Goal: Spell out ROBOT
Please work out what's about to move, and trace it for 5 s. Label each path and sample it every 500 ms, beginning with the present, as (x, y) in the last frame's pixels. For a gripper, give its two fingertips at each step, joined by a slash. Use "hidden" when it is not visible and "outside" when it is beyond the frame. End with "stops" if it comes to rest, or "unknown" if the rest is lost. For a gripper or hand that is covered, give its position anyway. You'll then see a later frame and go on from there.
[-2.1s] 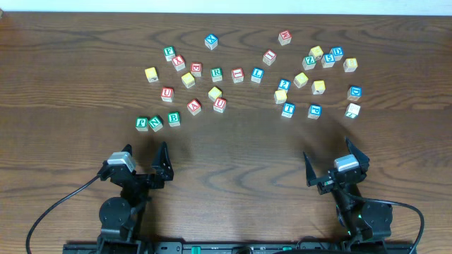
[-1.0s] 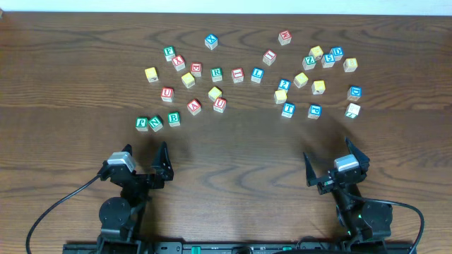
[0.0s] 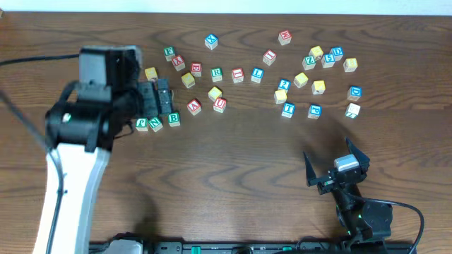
robot's left gripper: (130, 95)/(170, 91) (143, 96)/(181, 94) (184, 59)/(218, 56) (211, 59)/(243, 60) (206, 61)/(238, 62) (201, 65)/(231, 60) (202, 72)/(230, 68) (201, 79)/(229, 75) (207, 73)/(227, 70) stops

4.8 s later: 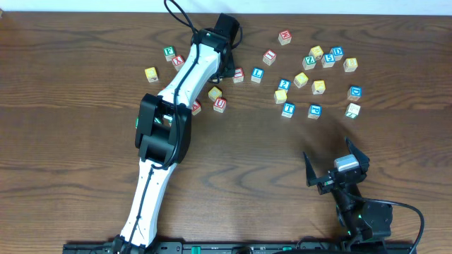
robot's left gripper: (208, 74)/(225, 72) (208, 74)/(225, 72) (213, 73)/(221, 72) (213, 74)/(220, 73) (194, 52)/(204, 52) (207, 103)/(217, 105) (198, 138)/(207, 138) (211, 138)/(219, 137) (208, 147)/(216, 147) (207, 147)/(215, 147) (203, 148)/(218, 148)

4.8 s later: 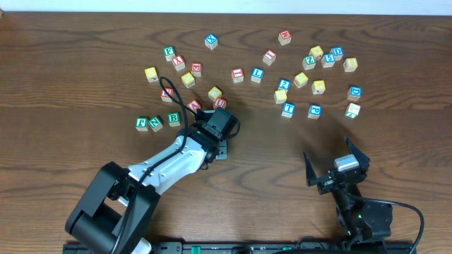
robot's left gripper: (203, 148)/(217, 148) (203, 146)/(219, 146) (186, 120)/(214, 121) (164, 55)/(196, 64) (167, 41)/(196, 55) (171, 61)/(194, 77) (175, 70)/(195, 85) (181, 66)/(199, 81) (184, 74)/(200, 89) (187, 77)/(196, 86) (189, 79)/(194, 84)

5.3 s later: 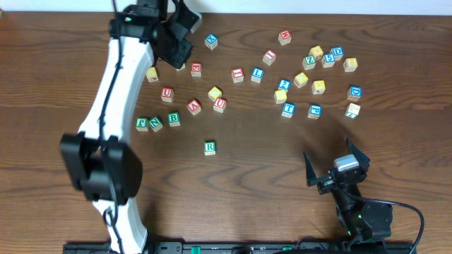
robot's left gripper: (181, 49)/(188, 54) (204, 94)/(212, 97) (230, 144)/(238, 146) (227, 147)/(235, 148) (222, 146)/(230, 146) (221, 147)/(229, 147) (222, 149)/(230, 149) (222, 148)/(230, 148) (222, 148)/(230, 148) (220, 150)/(231, 150) (219, 150)/(232, 150)

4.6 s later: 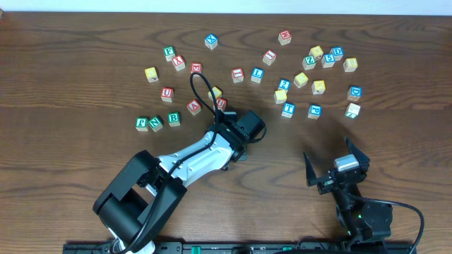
robot's left gripper: (220, 150)/(231, 150) (219, 150)/(232, 150) (219, 149)/(232, 149) (217, 135)/(239, 136) (209, 126)/(242, 131) (151, 112)/(182, 102) (156, 127)/(183, 123) (159, 117)/(186, 114) (162, 121)/(186, 118) (164, 116)/(188, 113) (165, 122)/(188, 119)

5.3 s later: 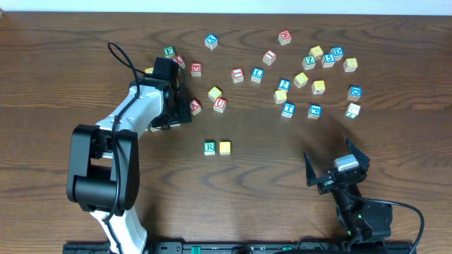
robot's left gripper: (167, 120)/(187, 118) (169, 120)/(185, 119) (171, 121)/(183, 120) (172, 121)/(182, 120) (172, 121)/(182, 120) (168, 108)/(178, 107) (186, 113)/(195, 113) (237, 130)/(246, 133) (243, 141)/(251, 144) (239, 143)/(247, 145) (236, 145)/(245, 146)

